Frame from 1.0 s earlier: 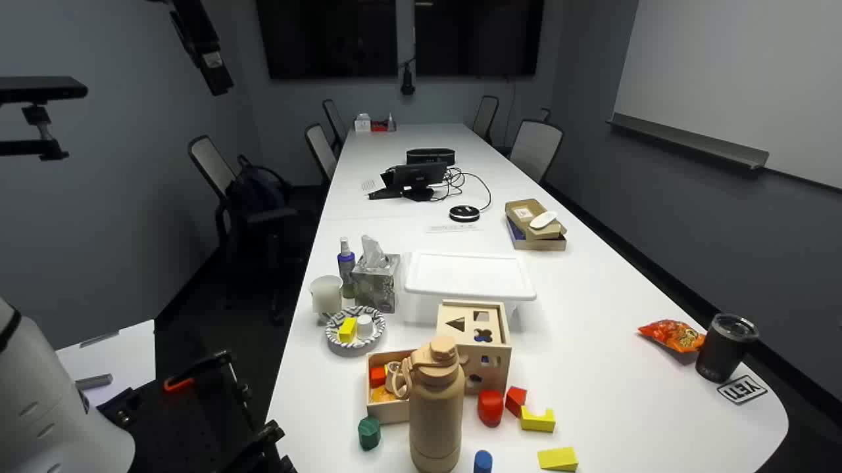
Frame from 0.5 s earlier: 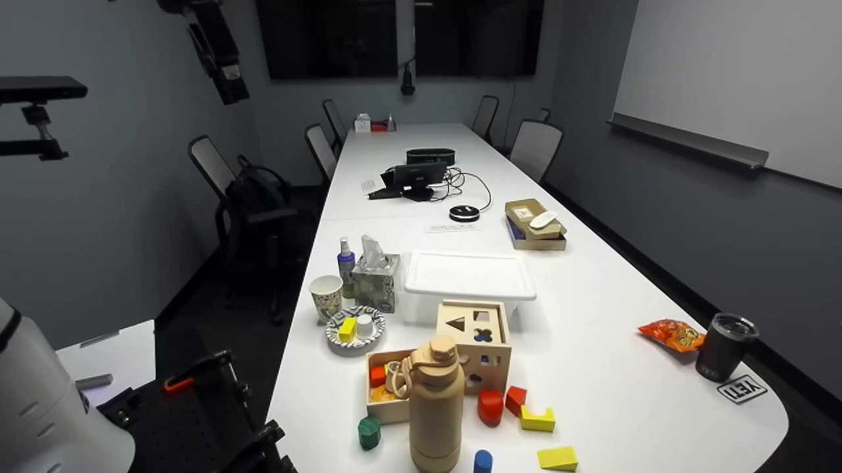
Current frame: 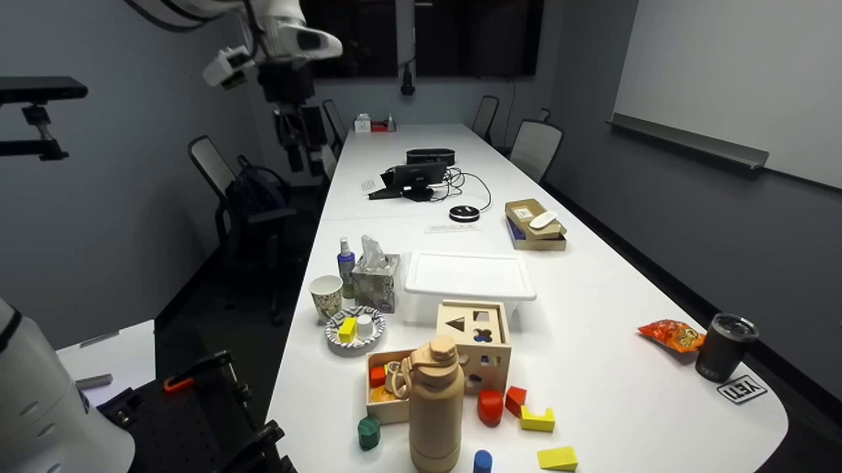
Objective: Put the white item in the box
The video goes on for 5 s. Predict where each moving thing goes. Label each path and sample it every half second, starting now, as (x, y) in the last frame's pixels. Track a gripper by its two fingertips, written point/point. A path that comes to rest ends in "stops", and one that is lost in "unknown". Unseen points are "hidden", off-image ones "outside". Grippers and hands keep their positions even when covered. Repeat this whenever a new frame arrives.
gripper: (323, 178)/(302, 174) (368, 261)/(343, 250) (372, 294)/(345, 281) (365, 313)/(339, 301) (380, 326)/(355, 315) (382, 323)/(358, 312) (382, 327)/(357, 318) (376, 326)/(353, 316) (367, 327)/(354, 322) (367, 326)/(357, 322) (375, 307)/(365, 303)

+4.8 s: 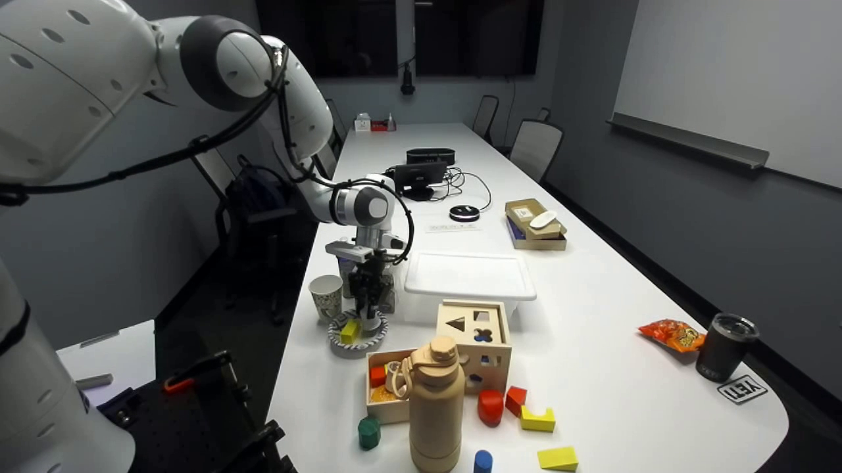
small white cup: (370, 319) (373, 301) (358, 329) (355, 349) (362, 361) (372, 358) (376, 356) (379, 363) (380, 370) stops
gripper: (371, 318)/(361, 314) (374, 297)/(365, 293) (358, 321)/(349, 316) (347, 348)/(340, 342) (359, 357)/(353, 350) (374, 352)/(368, 345) (375, 352)/(369, 345) (379, 360)/(373, 353) (383, 366)/(373, 354) (389, 343)/(375, 329) (382, 279)/(368, 268)

